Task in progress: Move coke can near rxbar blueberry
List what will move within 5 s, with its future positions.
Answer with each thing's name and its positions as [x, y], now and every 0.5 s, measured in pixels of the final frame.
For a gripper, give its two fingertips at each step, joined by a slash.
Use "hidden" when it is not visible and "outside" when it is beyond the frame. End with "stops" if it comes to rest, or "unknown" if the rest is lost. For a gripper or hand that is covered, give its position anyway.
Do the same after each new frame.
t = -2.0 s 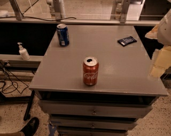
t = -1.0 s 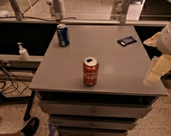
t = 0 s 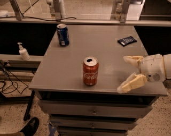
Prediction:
red coke can: [91, 71] [91, 71] [91, 71] [91, 71] [91, 71] [91, 71] [91, 71] [90, 71] [93, 68] [99, 63] [106, 55]
white robot gripper with yellow fingers: [124, 58]/[119, 91] [113, 56]/[106, 86] [105, 54]/[98, 87] [97, 51]/[91, 87] [95, 53]/[89, 89] [95, 57]/[90, 91] [92, 58]/[87, 92] [86, 62]/[82, 82] [88, 61]/[85, 75] [94, 55]/[90, 68] [101, 47]/[97, 61]

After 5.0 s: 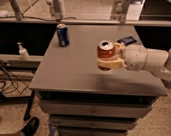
red coke can: [106, 55] [124, 46] [135, 40] [142, 35] [142, 31] [142, 28] [146, 30] [143, 33] [141, 36] [139, 38] [139, 38]
white robot gripper with yellow fingers: [101, 47]/[97, 61] [120, 38]/[114, 52] [131, 32]/[124, 45] [139, 27]/[131, 40] [141, 24]/[131, 34] [140, 22]/[132, 31] [145, 24]/[137, 31] [142, 27]/[134, 34] [139, 30]/[132, 36] [138, 31]/[131, 38] [137, 32]/[131, 38]

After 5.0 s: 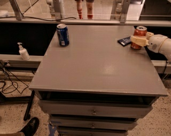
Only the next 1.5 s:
white robot gripper with yellow fingers: [137, 32]/[131, 38] [137, 32]/[130, 38] [146, 28]/[135, 39] [158, 23]/[141, 40]

